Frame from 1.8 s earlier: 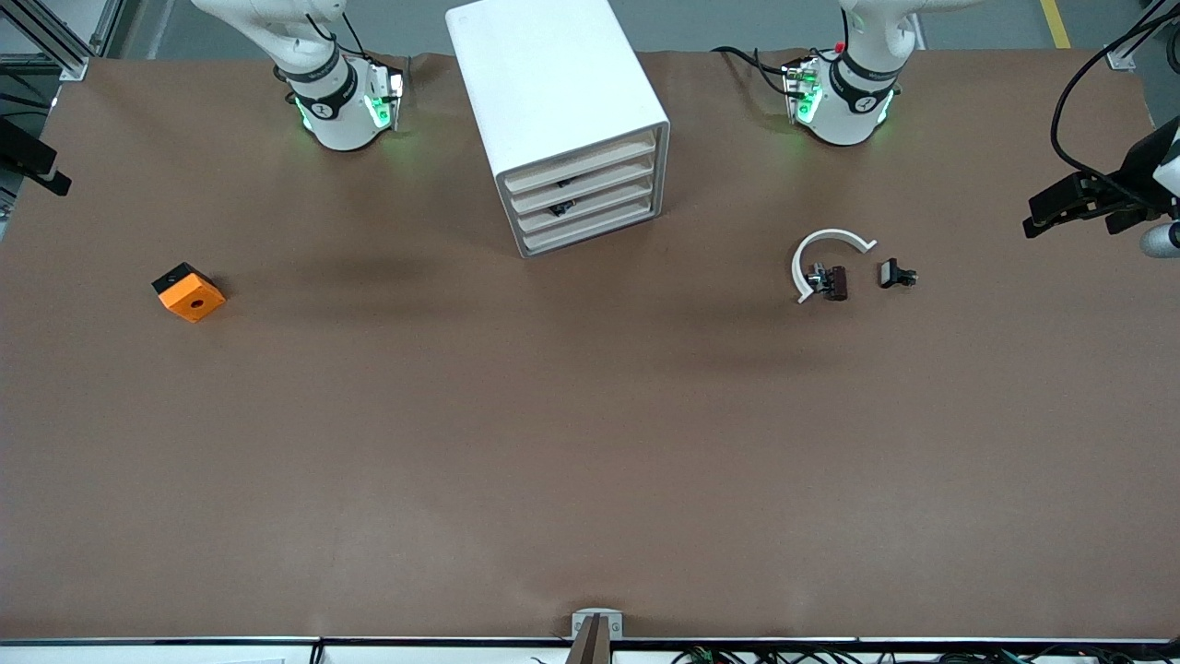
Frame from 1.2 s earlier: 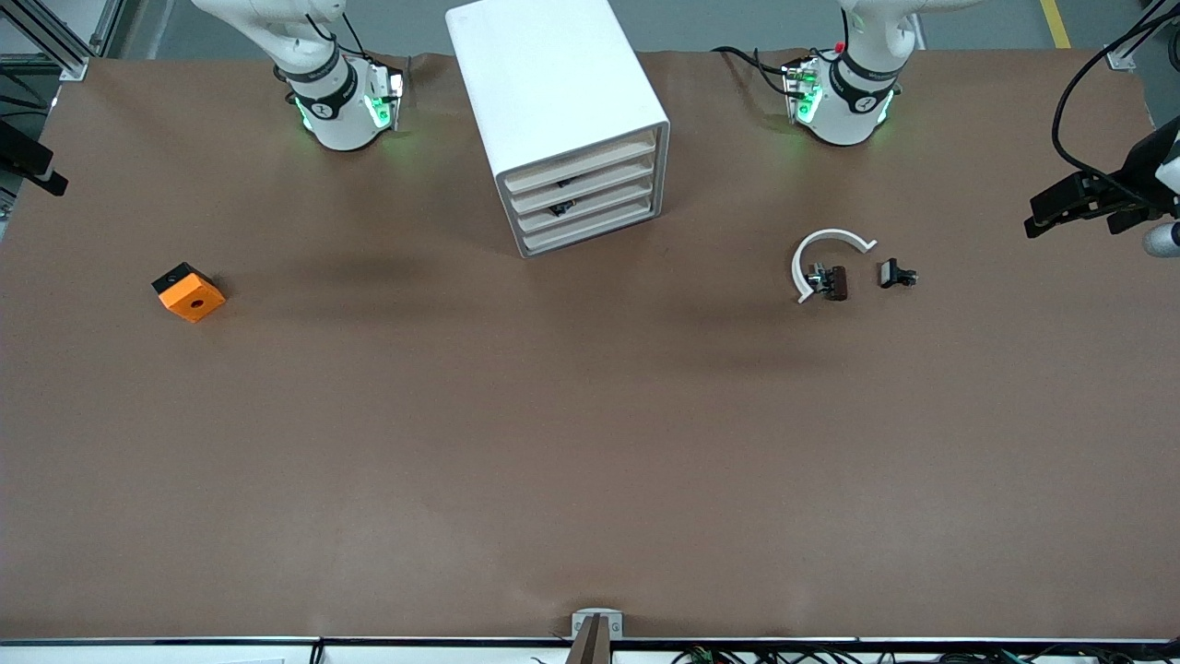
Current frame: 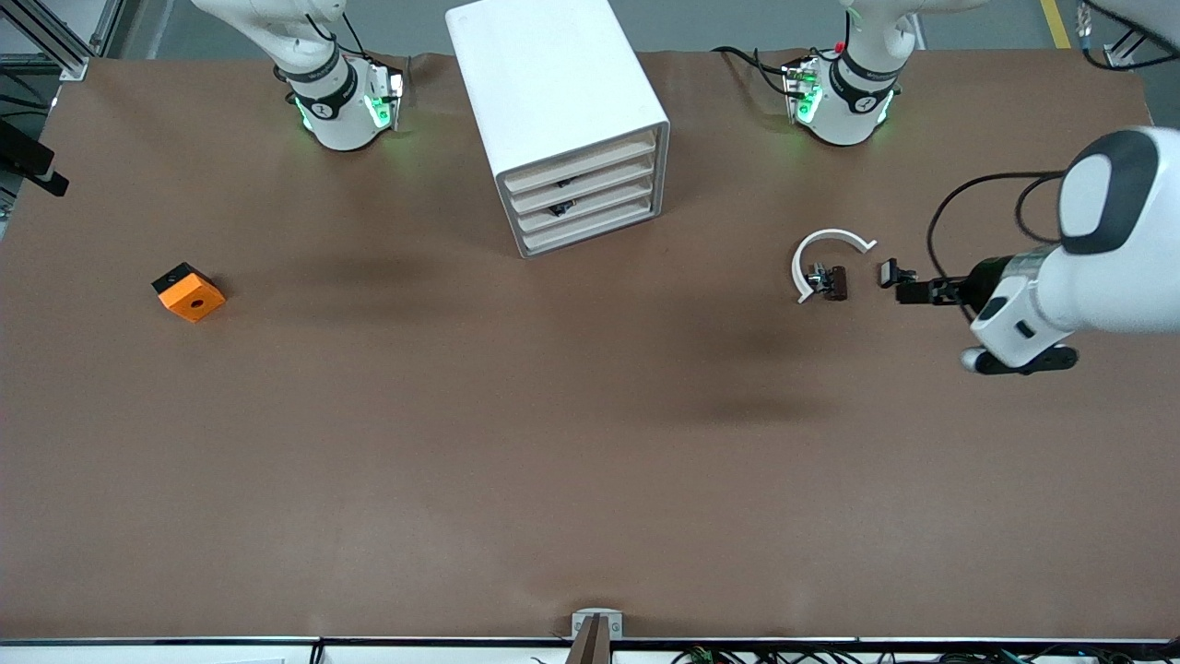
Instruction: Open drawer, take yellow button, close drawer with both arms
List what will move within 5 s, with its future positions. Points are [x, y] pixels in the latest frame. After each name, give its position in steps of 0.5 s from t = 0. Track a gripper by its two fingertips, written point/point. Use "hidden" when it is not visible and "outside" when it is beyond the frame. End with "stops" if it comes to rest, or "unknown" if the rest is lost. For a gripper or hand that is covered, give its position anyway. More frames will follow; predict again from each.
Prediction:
white cabinet drawer: [568, 114] [568, 114] [568, 114] [568, 114] [568, 114] [568, 114] [568, 114] [579, 140] [590, 167] [601, 194] [600, 195]
robot's left gripper: [899, 293]/[957, 289] [800, 322]/[849, 300] [709, 309]/[745, 266] [661, 278]/[681, 230] [641, 218]/[653, 178] [630, 179]/[638, 151] [623, 144]/[627, 128] [628, 135]/[629, 133] [646, 167]/[647, 164] [666, 204]/[667, 201] [668, 230]/[677, 207]
robot's right gripper: outside/[62, 189] outside/[66, 189] outside/[68, 190] outside/[66, 189] outside/[66, 190] outside/[66, 190] outside/[64, 191] outside/[51, 190] outside/[59, 202] [10, 246]/[84, 249] [24, 280]/[96, 285]

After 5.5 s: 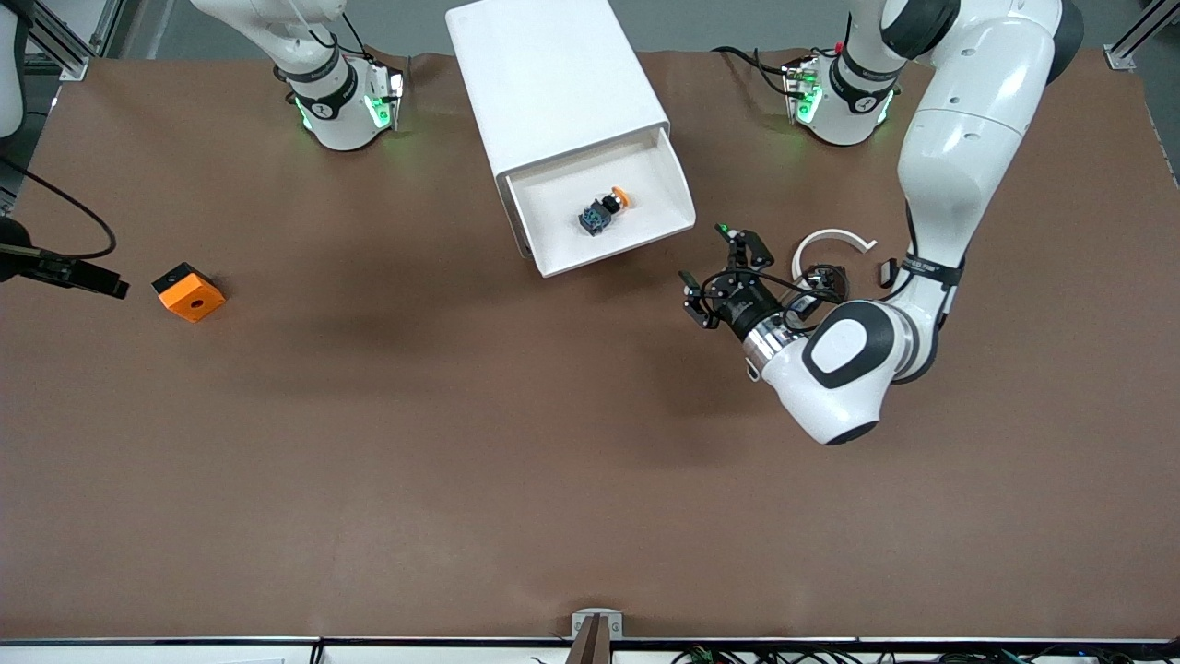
yellow-capped push button: [601, 210] [601, 210] [601, 210] [601, 210] [601, 210] [601, 210] [601, 210] [601, 210] [601, 210] [603, 213] [560, 227]
robot's left gripper: [684, 271]/[718, 228] [720, 321]/[762, 287] [781, 383]/[821, 354] [801, 417]/[843, 389] [775, 397]/[823, 374] [730, 369]/[780, 342] [688, 343]/[738, 318] [655, 318]/[706, 296] stops
robot's right gripper: [59, 275]/[124, 290] [151, 244]/[207, 271] [329, 187]/[383, 223] [451, 151]/[501, 187] [524, 175]/[571, 208] [548, 191]/[588, 229] [564, 202]/[603, 239] [571, 208]/[609, 244] [574, 205]/[612, 240] [585, 217]/[602, 233] [573, 227]/[591, 243]

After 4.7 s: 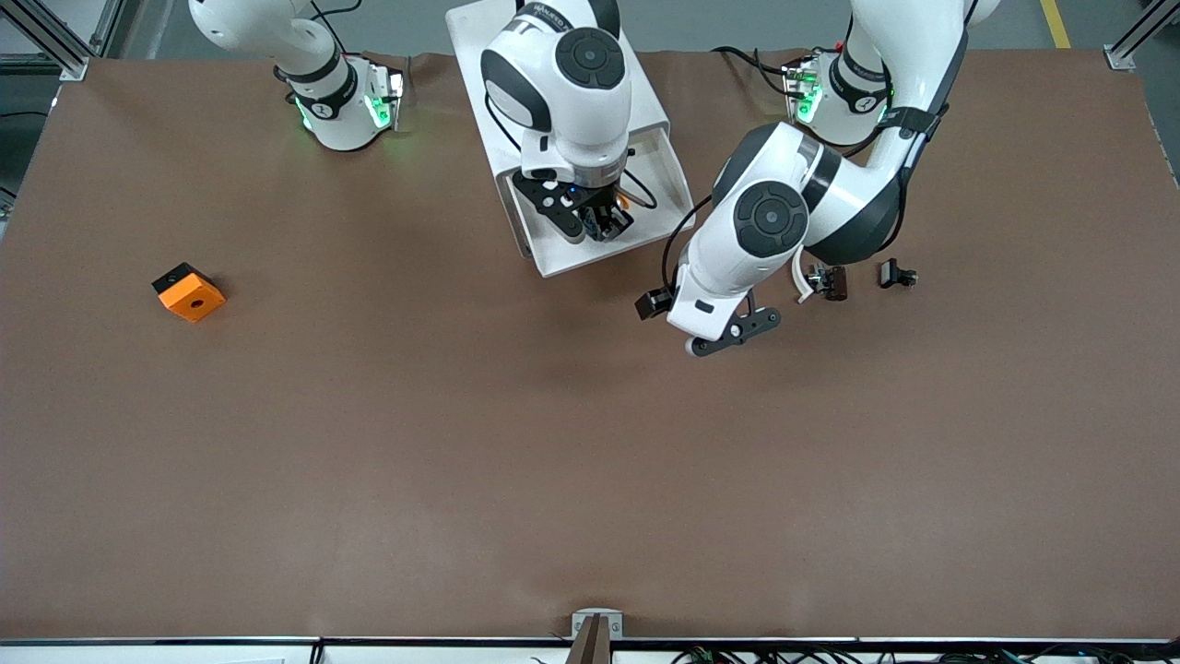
white cabinet drawer: [599, 197] [599, 197] [598, 196] [596, 193] [594, 191] [581, 152] [574, 130] [568, 115] stops
yellow-capped push button: [605, 216] [526, 236] [432, 278] [325, 339] [217, 400] [190, 424] stops
robot's left gripper: [651, 311]/[702, 290] [649, 310]/[700, 289] [638, 301]/[689, 282] [621, 284]/[673, 268] [604, 267]/[657, 254] [570, 229]/[622, 221] [553, 210]/[605, 203] [545, 192]/[596, 188] [545, 194]/[595, 190] [574, 242]/[626, 230] [679, 320]/[729, 296]
robot's right gripper: [585, 220]/[601, 235] [541, 234]/[561, 250] [348, 318]/[373, 328] [194, 396]/[218, 401] [168, 427]/[189, 432] [169, 440]/[190, 443] [175, 437]/[196, 440] [150, 443]/[198, 450] [123, 426]/[174, 432] [67, 376]/[124, 382] [33, 316]/[97, 320]

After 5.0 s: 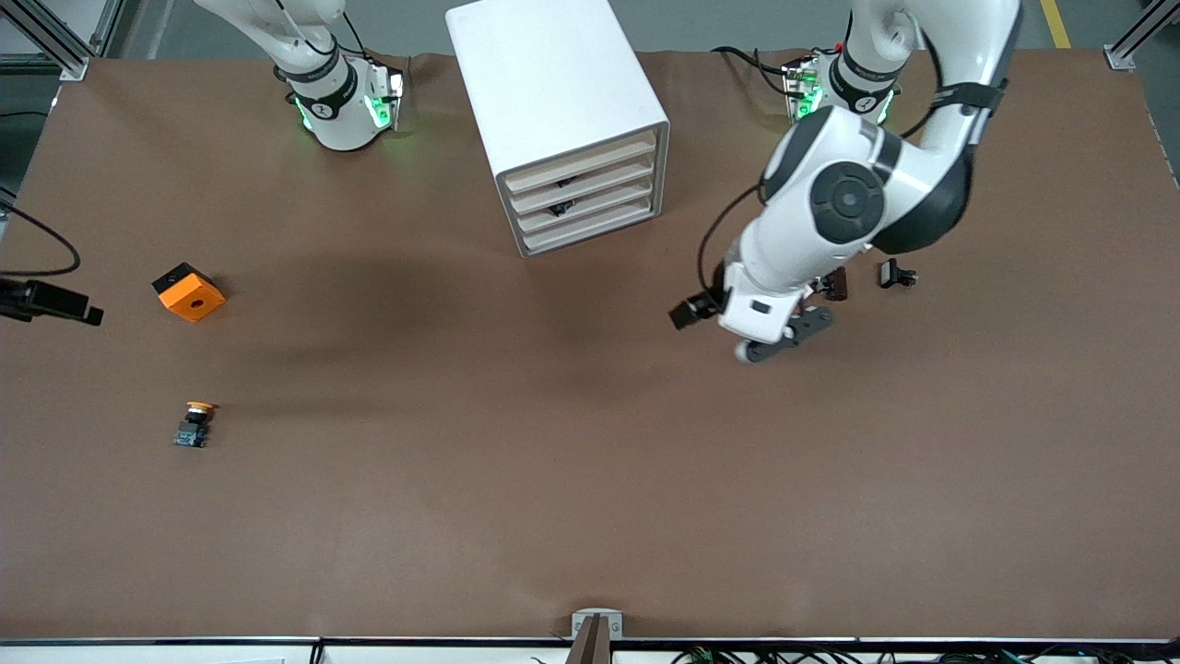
robot's left gripper: [681, 321]/[732, 297] [781, 320]/[835, 295] [896, 281]/[959, 287] [979, 273]/[1046, 283] [993, 286]/[1062, 289] [999, 294]/[1068, 295] [1002, 279]/[1074, 277] [1014, 254]/[1086, 250] [1008, 248]/[1080, 246] [1002, 240]/[1074, 238] [1005, 239]/[1079, 236]
robot's right gripper: [33, 315]/[97, 319] [63, 299]/[132, 302] [70, 295]/[138, 297] [34, 283]/[106, 286] [10, 241]/[85, 245] outside/[74, 208] [16, 195]/[90, 199] stops

